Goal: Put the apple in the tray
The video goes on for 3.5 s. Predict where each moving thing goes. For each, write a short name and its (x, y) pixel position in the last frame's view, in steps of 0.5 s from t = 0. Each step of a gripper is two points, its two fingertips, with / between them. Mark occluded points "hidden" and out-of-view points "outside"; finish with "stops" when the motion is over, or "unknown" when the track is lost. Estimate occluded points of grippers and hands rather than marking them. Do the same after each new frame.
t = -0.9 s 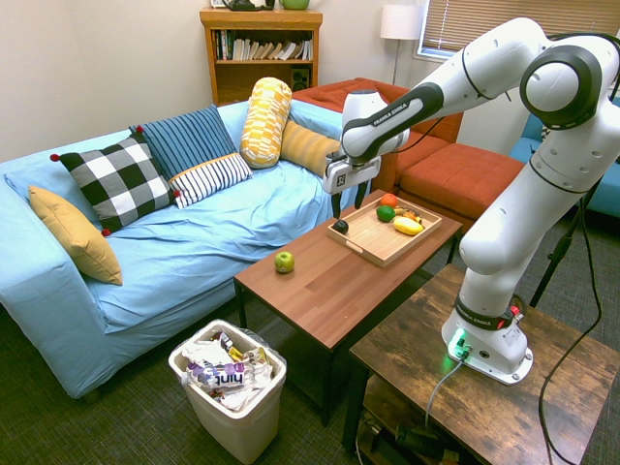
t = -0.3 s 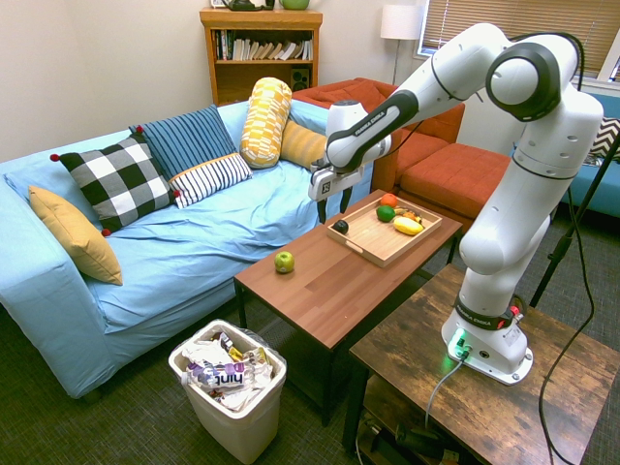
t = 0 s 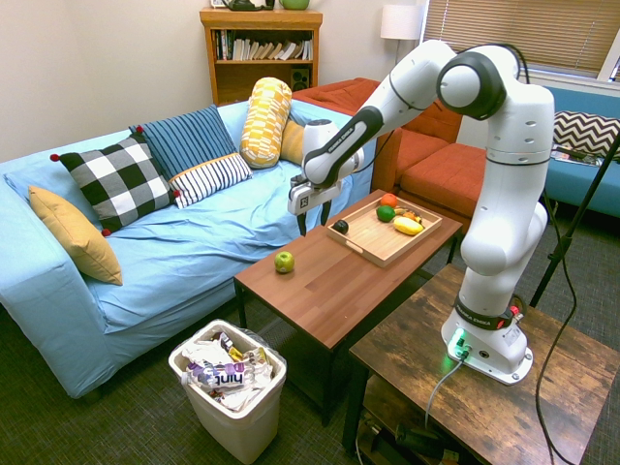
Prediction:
green apple: (284, 263) (284, 263) (284, 263) (285, 262) (304, 244) (332, 217) (360, 211) (373, 225)
robot gripper: (303, 235)/(323, 225) (287, 255)/(306, 244) (280, 266)/(299, 256) (278, 270)/(296, 260) (296, 251)/(314, 243) (324, 223)/(342, 218) (353, 216)/(372, 212) (365, 229)/(383, 226)

